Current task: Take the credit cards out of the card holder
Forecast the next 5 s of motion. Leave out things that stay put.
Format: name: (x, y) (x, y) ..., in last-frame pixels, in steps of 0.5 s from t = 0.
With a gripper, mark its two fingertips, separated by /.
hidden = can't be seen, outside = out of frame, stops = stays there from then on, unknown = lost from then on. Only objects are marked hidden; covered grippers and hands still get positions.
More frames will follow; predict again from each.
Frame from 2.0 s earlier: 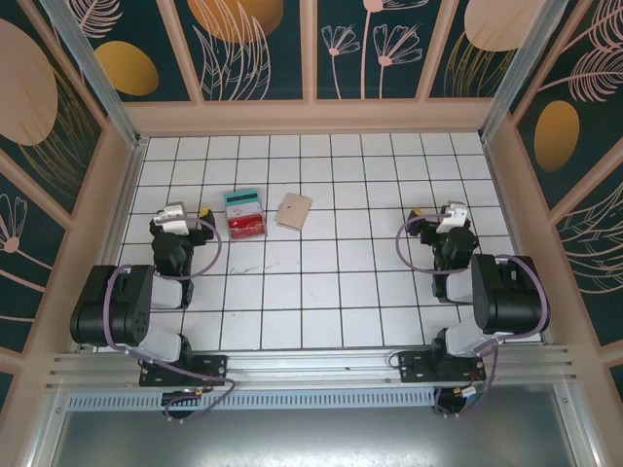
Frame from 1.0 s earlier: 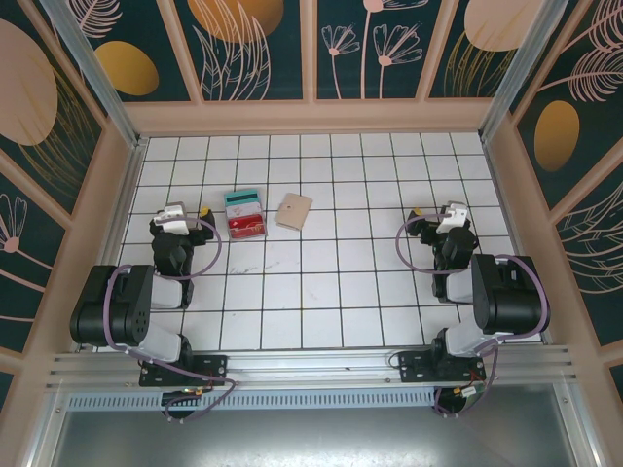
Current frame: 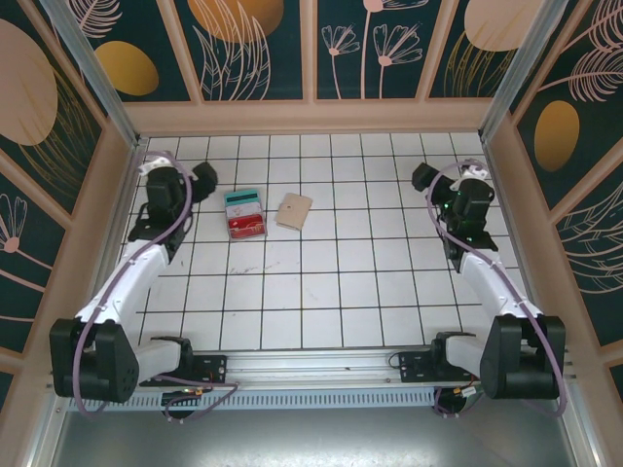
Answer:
beige card holder: (293, 211) (293, 211) (293, 211) (293, 211) (293, 207) (292, 227) (290, 246) (290, 251) (291, 252) (293, 252) (300, 258)
robot's left gripper: (177, 183)/(204, 168) (257, 185)/(278, 181) (282, 206)/(294, 207) (282, 206)/(291, 207) (285, 205)/(286, 205) (296, 229)/(296, 229) (279, 244)/(280, 244) (278, 241)/(279, 241) (280, 239)/(281, 239) (278, 236)/(279, 236) (267, 253)/(268, 253)
robot's right gripper: (424, 166)/(450, 181) (389, 177)/(418, 187) (388, 180)/(417, 191) (385, 183)/(414, 192) (383, 183)/(411, 193) (362, 197)/(382, 202) (323, 223)/(341, 223) (299, 233)/(311, 233) (284, 237)/(297, 237) (291, 238)/(292, 238) (317, 245)/(317, 245)

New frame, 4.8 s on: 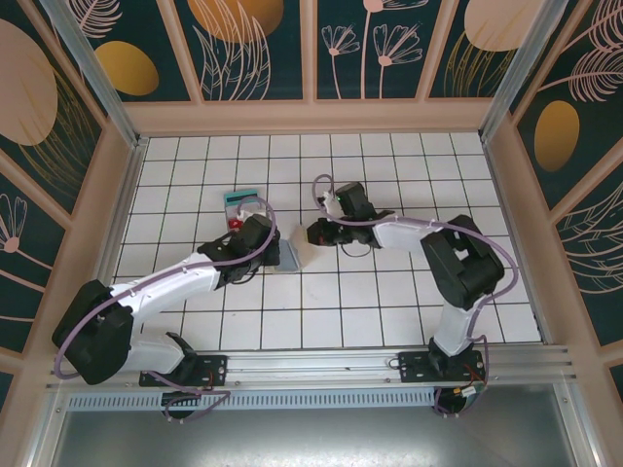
beige card holder: (295, 251) (308, 269) (308, 266) (306, 265) stops
robot's left gripper: (270, 246)/(270, 246) (261, 255)/(275, 253) (272, 237)/(291, 233) (283, 261)/(298, 257) (282, 267)/(296, 263) (278, 265)/(292, 261) (279, 267)/(292, 263) (288, 263)/(300, 260) (308, 252)/(319, 249) (286, 253)/(296, 250) (277, 268)/(288, 264)
robot's right gripper: (306, 238)/(306, 238) (328, 255)/(329, 255) stops

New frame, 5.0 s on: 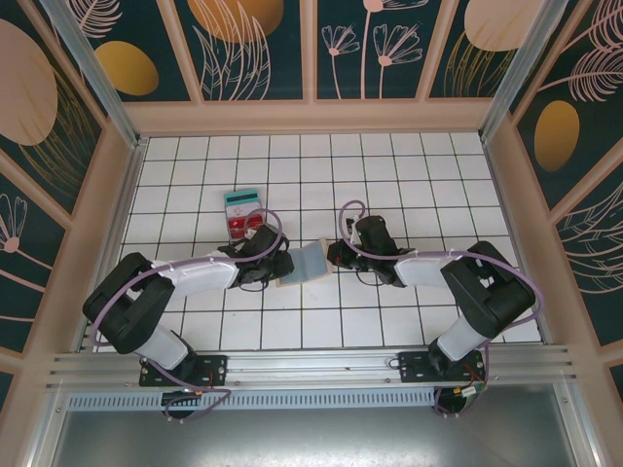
robot's left gripper: (277, 268)/(288, 264) (276, 266)/(287, 263) (279, 266)/(290, 262) (288, 264)/(300, 260) (304, 257)/(316, 253) (306, 246)/(317, 243) (276, 249)/(288, 245) (272, 262)/(284, 259) stops

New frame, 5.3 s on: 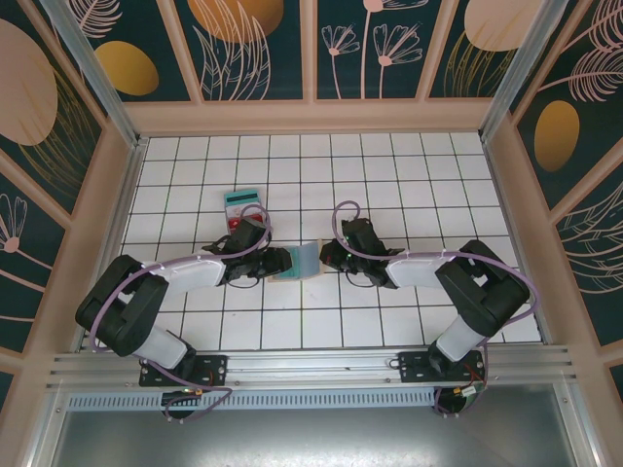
robot's right gripper: (321, 254)/(322, 254) (320, 253)/(326, 256) (311, 238)/(316, 239) (299, 256)/(301, 257) (298, 260)/(300, 260) (299, 260)/(301, 261) (302, 258)/(304, 259) (305, 255)/(309, 257) (302, 259)/(305, 260) (303, 260)/(303, 260) (307, 263)/(308, 264)

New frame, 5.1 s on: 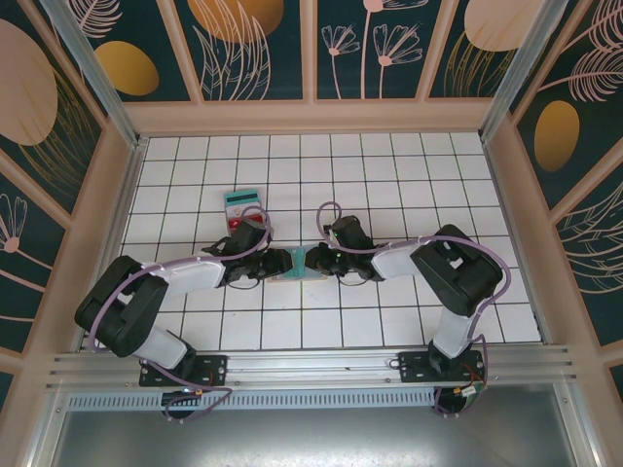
teal credit card: (295, 263) (294, 263) (294, 263) (308, 263) (313, 249) (311, 236) (303, 223) (297, 215) (292, 211) (287, 207) (247, 192)
robot's left gripper: (278, 267)/(290, 264) (278, 267)/(290, 264) (278, 267)/(290, 264) (278, 267)/(290, 264) (274, 262)/(290, 258) (270, 221)/(281, 215) (281, 220)/(285, 215) (283, 217)/(287, 212) (285, 213)/(285, 213) (278, 202)/(278, 202) (243, 191)/(244, 191)
robot's right gripper: (305, 262)/(308, 263) (302, 261)/(305, 262) (303, 262)/(303, 262) (316, 262)/(316, 262) (325, 253)/(325, 253) (323, 228)/(323, 228) (313, 216)/(313, 216) (309, 215)/(310, 215) (307, 216)/(307, 216) (307, 216)/(319, 222) (319, 214)/(339, 213)

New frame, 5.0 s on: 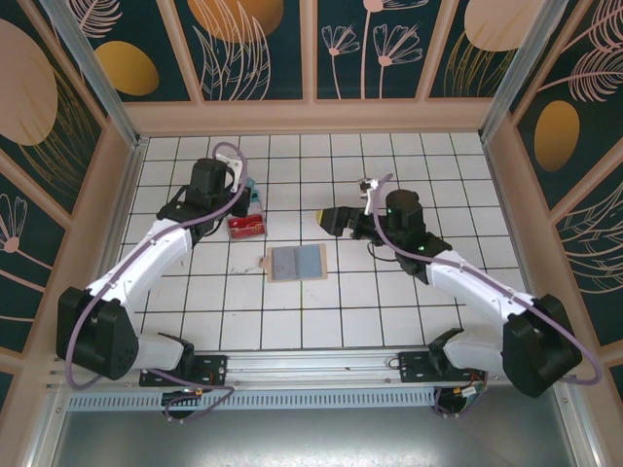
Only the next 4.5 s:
robot's left gripper: (243, 191)/(244, 191) (237, 185)/(238, 186) (242, 197)/(242, 198) (245, 202)/(245, 202) (239, 191)/(242, 199) (232, 172)/(244, 189) (219, 155)/(237, 159) (236, 219)/(248, 215) (265, 252)/(276, 247) (274, 261)/(286, 255)
robot's right gripper: (319, 214)/(338, 213) (333, 214)/(357, 205) (335, 213)/(362, 205) (339, 211)/(365, 204) (340, 211)/(366, 205) (338, 210)/(364, 206) (330, 222)/(340, 223) (321, 251)/(322, 251) (326, 260)/(326, 260) (326, 262)/(327, 262)

